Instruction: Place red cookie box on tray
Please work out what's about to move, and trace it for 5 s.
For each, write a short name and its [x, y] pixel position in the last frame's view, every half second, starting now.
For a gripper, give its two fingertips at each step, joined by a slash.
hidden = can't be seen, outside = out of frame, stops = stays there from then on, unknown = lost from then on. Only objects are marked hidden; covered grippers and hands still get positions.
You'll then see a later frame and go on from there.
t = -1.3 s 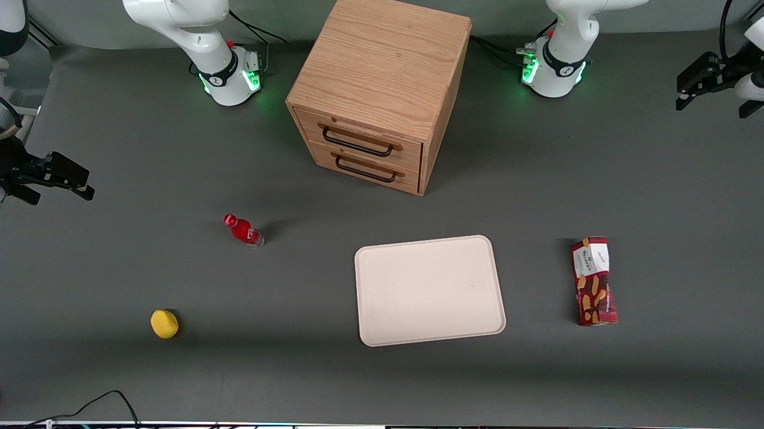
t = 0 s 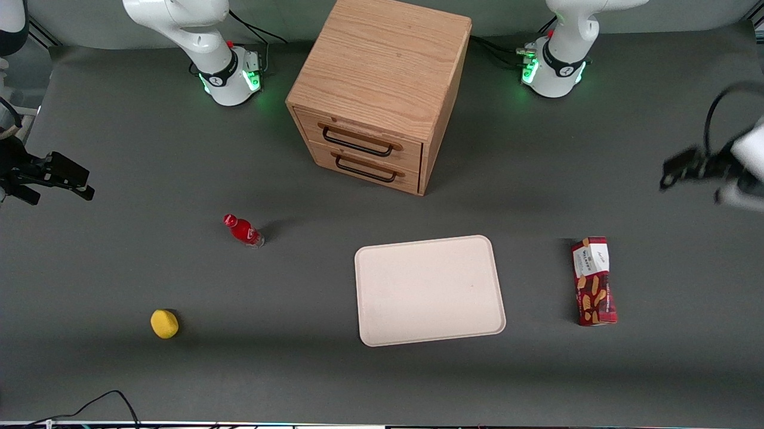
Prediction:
red cookie box: [593, 281] [593, 281] [593, 281] [593, 281] [601, 286] [568, 286] [526, 285] [484, 284] stops
right gripper: [661, 187]/[667, 170] [626, 235]/[645, 226] [592, 283]/[623, 281] [584, 293]/[605, 292] [596, 297]/[612, 296] [562, 297]/[578, 296] [518, 296]/[534, 294] [473, 294]/[490, 293] [472, 297]/[491, 296] [476, 296]/[507, 294] [548, 269]/[580, 267]

